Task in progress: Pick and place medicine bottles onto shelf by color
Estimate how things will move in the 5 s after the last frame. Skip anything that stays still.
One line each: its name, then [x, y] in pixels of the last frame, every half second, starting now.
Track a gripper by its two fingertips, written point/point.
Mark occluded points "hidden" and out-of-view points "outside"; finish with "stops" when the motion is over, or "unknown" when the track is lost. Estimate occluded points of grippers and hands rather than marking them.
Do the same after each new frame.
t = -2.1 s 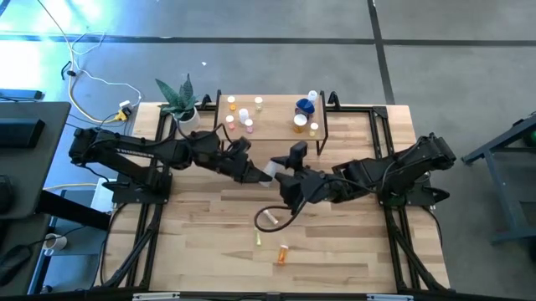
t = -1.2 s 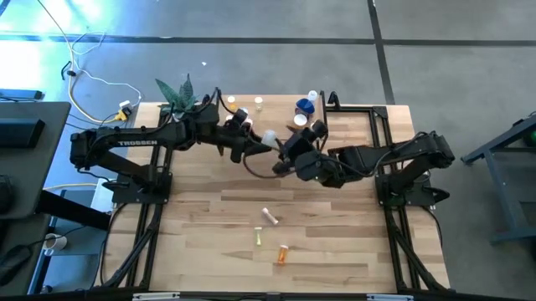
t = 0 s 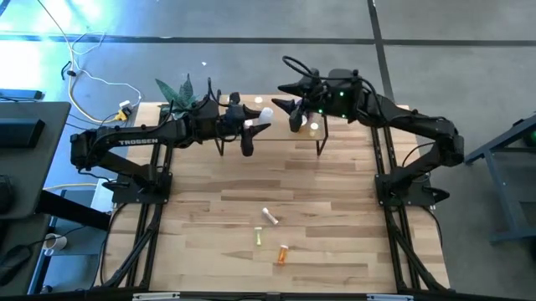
white medicine bottle: [265, 118] [265, 114] [265, 111] [265, 109] [265, 109] [267, 107] [273, 94] [270, 106] [266, 117] stops
robot's left gripper: [268, 116]/[270, 124] [265, 109]/[269, 117] [268, 109]/[271, 117] [267, 107]/[271, 115] [267, 107]/[271, 115] [266, 105]/[271, 116] [253, 97]/[262, 109] [236, 80]/[246, 91] [232, 79]/[243, 90] [232, 81]/[242, 92] [232, 93]/[241, 104]
robot's right gripper: [272, 99]/[278, 88] [273, 101]/[275, 89] [264, 108]/[266, 97] [264, 111]/[266, 100] [265, 109]/[266, 103] [265, 108]/[266, 102] [271, 91]/[274, 85] [264, 110]/[266, 104] [262, 120]/[264, 115] [263, 122]/[265, 114] [265, 116]/[269, 105]

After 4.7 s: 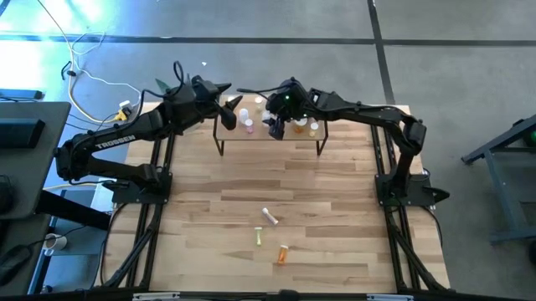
orange bottle with white cap: [282, 255] [282, 255] [282, 255] [282, 255] [282, 255] [282, 255] [282, 254] [282, 254] [271, 220] [257, 178] [245, 142]
robot's left gripper: [232, 85]/[242, 96] [229, 100]/[238, 112] [225, 121]/[231, 134] [222, 123]/[228, 136] [222, 124]/[228, 137] [221, 125]/[227, 138] [221, 125]/[227, 138] [219, 126]/[225, 139] [220, 128]/[224, 141] [217, 128]/[221, 141] [227, 136]/[228, 147]
robot's right gripper: [263, 122]/[266, 111] [267, 124]/[271, 112] [269, 171]/[275, 162] [270, 217]/[281, 214] [274, 244]/[286, 243] [276, 250]/[289, 250] [277, 249]/[288, 249] [280, 249]/[285, 248] [266, 219]/[271, 217] [255, 170]/[260, 167] [239, 137]/[242, 133]

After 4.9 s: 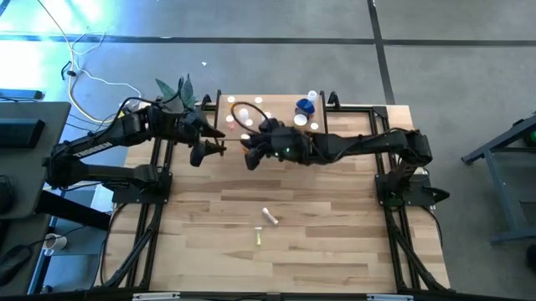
orange bottle with white cap: [245, 144] [245, 134] [245, 125] [245, 120] [245, 119] [244, 117] [241, 111] [238, 102] [238, 94] [242, 91] [249, 91]
robot's left gripper: [225, 137]/[226, 149] [234, 128]/[236, 140] [241, 118]/[244, 129] [242, 119]/[243, 125] [242, 120]/[243, 124] [241, 119]/[242, 123] [240, 112]/[241, 117] [236, 104]/[238, 108] [238, 94]/[240, 98] [241, 91]/[244, 96] [251, 92]/[253, 97]
robot's right gripper: [241, 140]/[245, 137] [238, 128]/[241, 124] [238, 121]/[241, 117] [239, 118]/[242, 114] [240, 117]/[242, 113] [239, 119]/[244, 113] [245, 120]/[250, 113] [256, 90]/[262, 84] [251, 77]/[255, 66] [243, 89]/[246, 77] [246, 90]/[249, 80]

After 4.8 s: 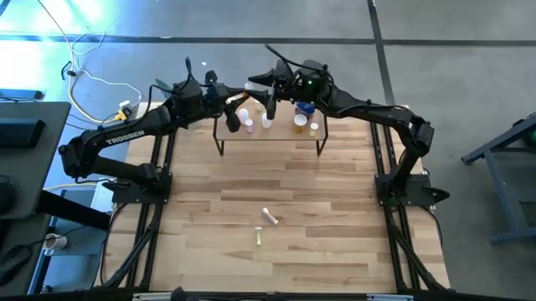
orange bottle with white cap: [247, 91] [252, 91] [252, 89] [252, 89] [253, 89] [253, 89] [254, 88] [261, 83] [266, 83] [268, 92] [270, 98]
robot's left gripper: [246, 91]/[249, 96] [251, 91]/[253, 95] [248, 88]/[251, 93] [249, 89]/[252, 94] [250, 90]/[252, 94] [250, 90]/[252, 94] [248, 88]/[253, 98] [241, 85]/[249, 96] [237, 81]/[246, 92] stops
robot's right gripper: [245, 90]/[248, 79] [247, 92]/[251, 82] [249, 88]/[253, 80] [249, 88]/[252, 81] [249, 88]/[251, 82] [249, 88]/[251, 83] [250, 88]/[252, 84] [257, 81]/[260, 77] [263, 80]/[266, 77] [263, 89]/[267, 86] [266, 96]/[269, 93]

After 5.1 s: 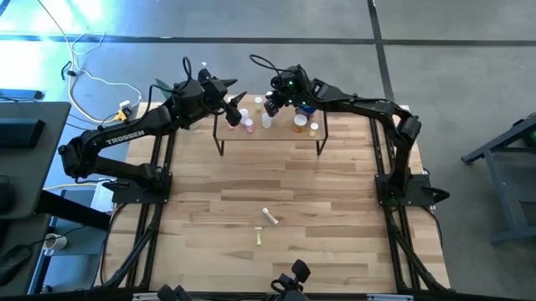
robot's left gripper: [237, 81]/[246, 92] [237, 81]/[246, 92] [237, 81]/[246, 92] [237, 81]/[246, 92] [237, 81]/[246, 92] [237, 81]/[246, 92] [234, 85]/[242, 96] [236, 109]/[241, 121] [231, 146]/[232, 159] [220, 173]/[221, 186] [216, 185]/[217, 198]
robot's right gripper: [266, 97]/[270, 94] [268, 98]/[271, 95] [267, 100]/[272, 96] [267, 100]/[272, 96] [265, 97]/[270, 93] [268, 91]/[273, 86] [263, 105]/[268, 99] [256, 139]/[260, 133] [261, 171]/[266, 167] [262, 203]/[268, 199] [262, 207]/[268, 203]

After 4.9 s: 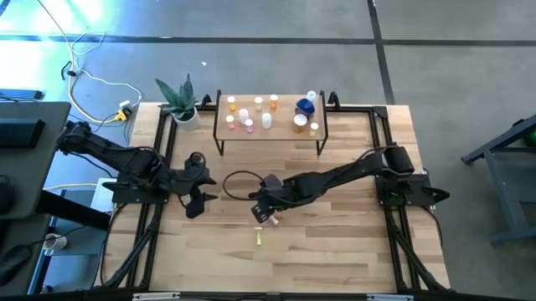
slim pink bottle with white cap: [270, 217] [270, 217] [270, 217] hidden [247, 183] [241, 164] [237, 143] [235, 137] [235, 136] [235, 136] [237, 142]
robot's left gripper: [216, 184]/[217, 197] [215, 186]/[216, 199] [215, 185]/[217, 198] [214, 190]/[215, 203] [220, 189]/[221, 202] [225, 166]/[230, 179] [229, 143]/[236, 154] [234, 135]/[241, 146] [236, 136]/[240, 142] [238, 138]/[239, 141] [238, 140]/[239, 144]
robot's right gripper: [262, 206]/[268, 202] [263, 213]/[268, 209] [267, 217]/[270, 215] [265, 218]/[267, 217] [250, 197]/[252, 195] [239, 159]/[241, 158] [233, 143]/[235, 141] [233, 136]/[235, 134] [232, 136]/[234, 134] [231, 136]/[235, 133] [243, 135]/[249, 126]

